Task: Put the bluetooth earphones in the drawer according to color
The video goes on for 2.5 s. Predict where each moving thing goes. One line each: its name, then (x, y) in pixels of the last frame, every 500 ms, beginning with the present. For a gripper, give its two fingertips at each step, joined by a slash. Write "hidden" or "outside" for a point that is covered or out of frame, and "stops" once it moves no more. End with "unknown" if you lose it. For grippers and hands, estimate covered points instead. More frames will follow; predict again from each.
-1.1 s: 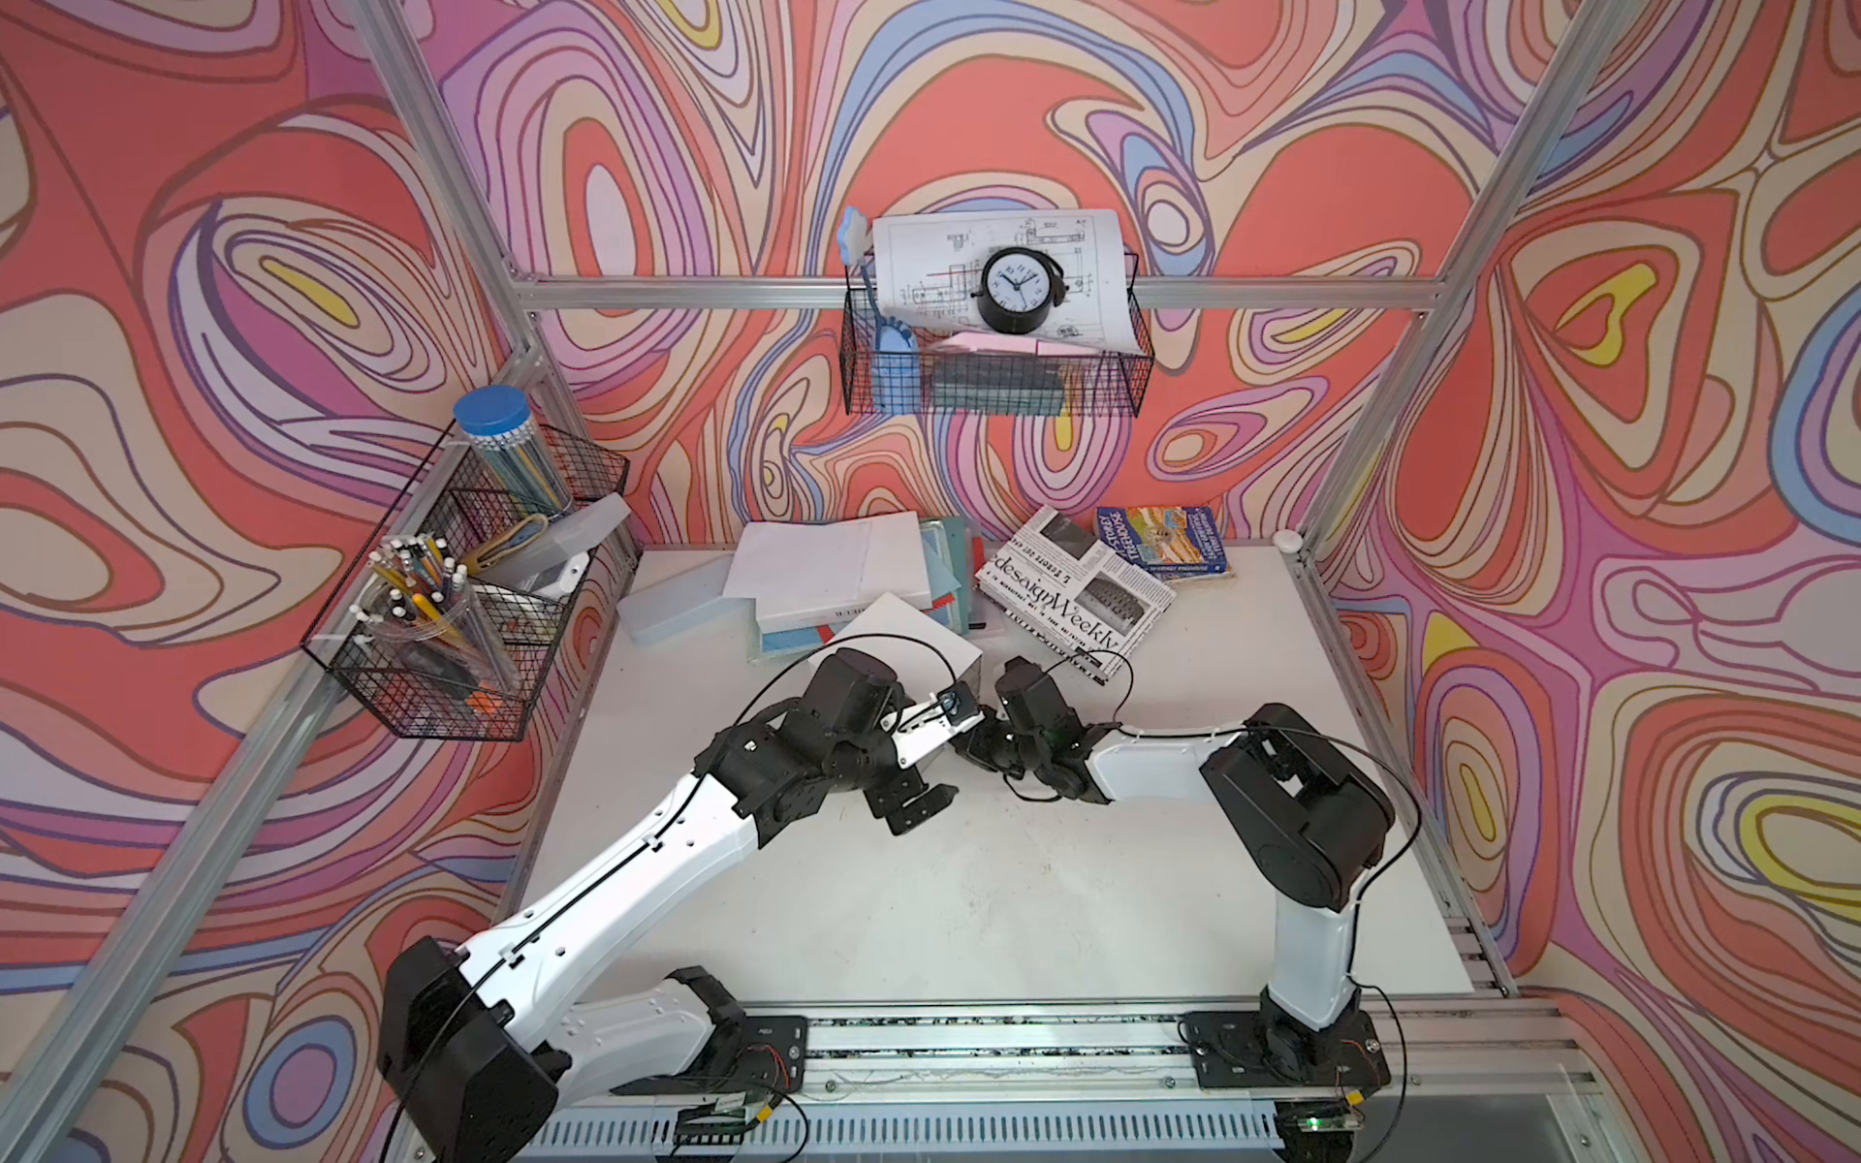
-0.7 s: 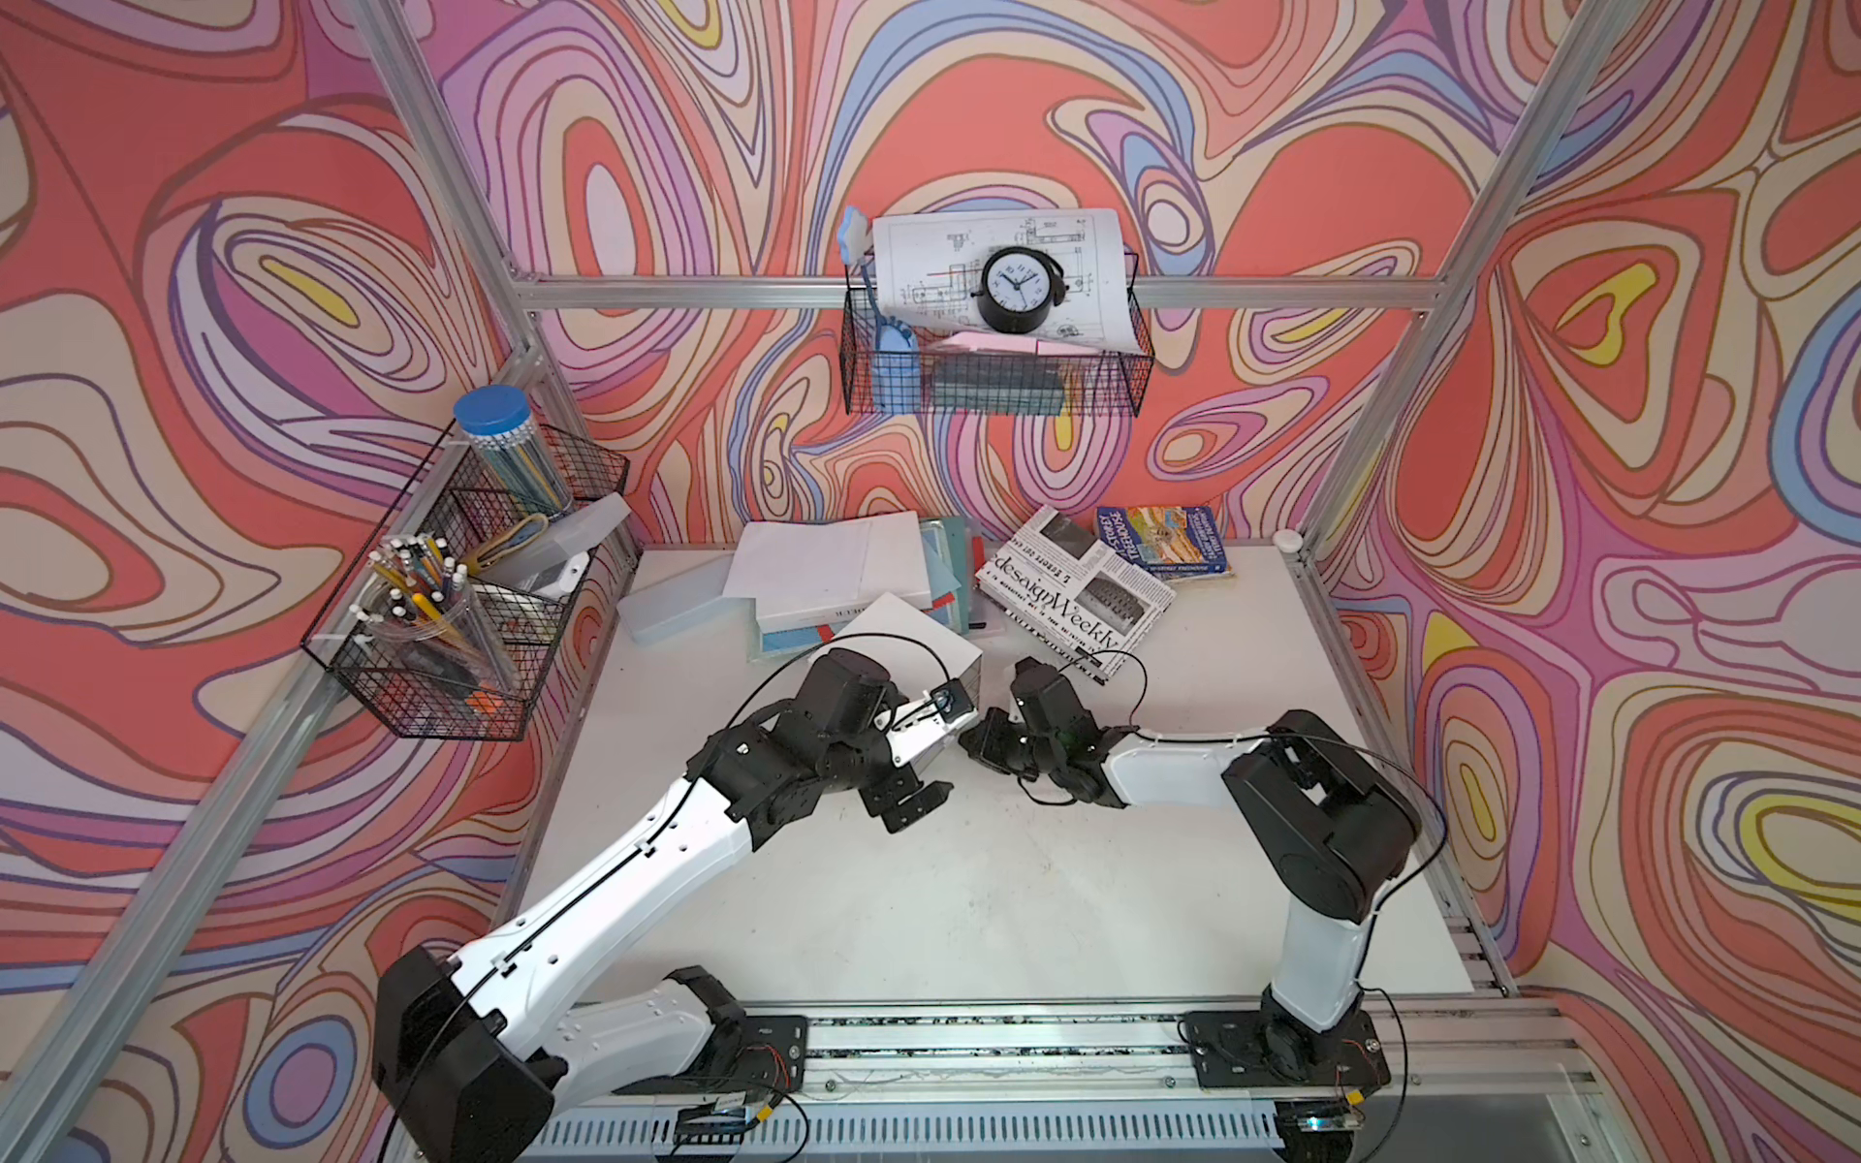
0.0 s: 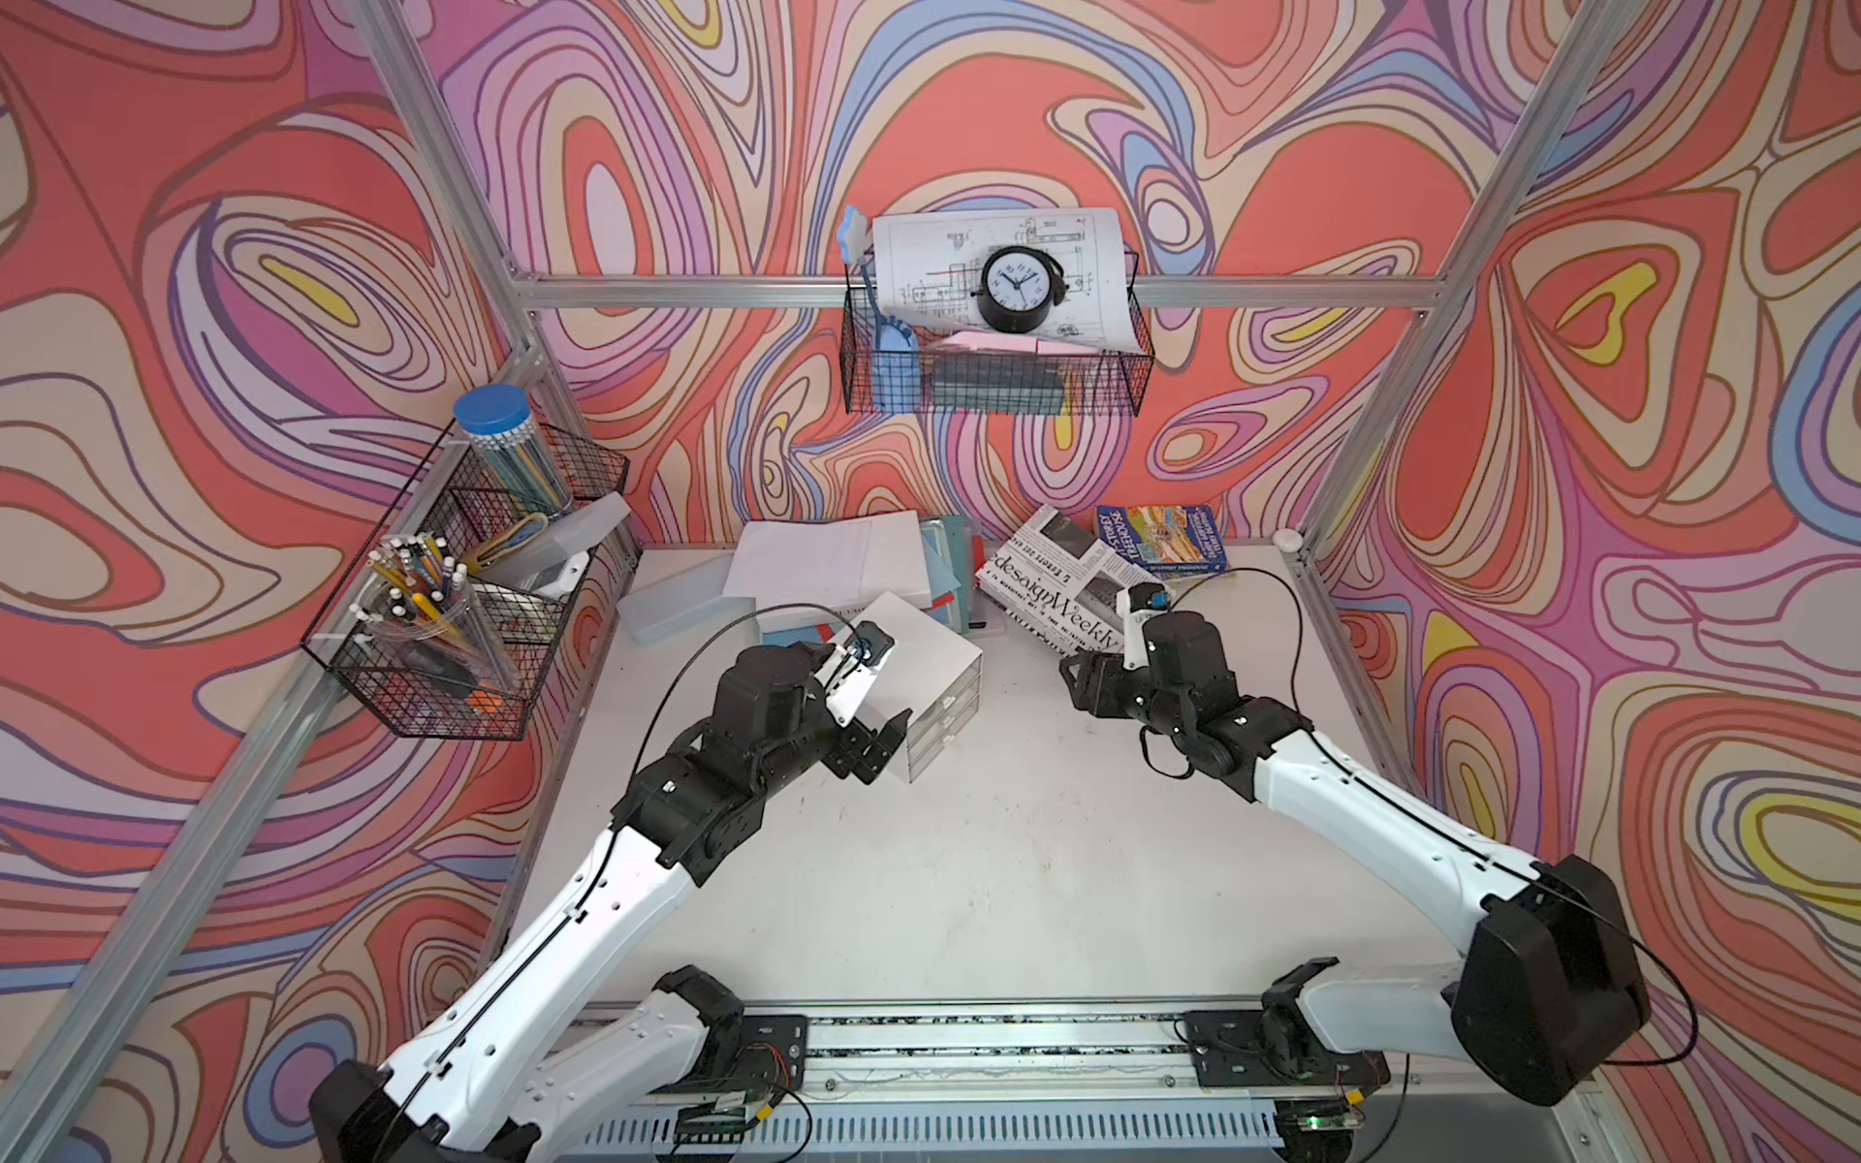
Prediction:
left gripper: (904, 724)/(869, 698) (825, 728)/(746, 716) (762, 747)/(654, 765) (759, 704)/(663, 724) (772, 703)/(679, 719) (776, 701)/(683, 715)
right gripper: (1061, 677)/(1076, 660) (1113, 662)/(1166, 647) (1154, 672)/(1239, 669) (1163, 675)/(1253, 677) (1176, 669)/(1267, 679) (1181, 669)/(1271, 683)

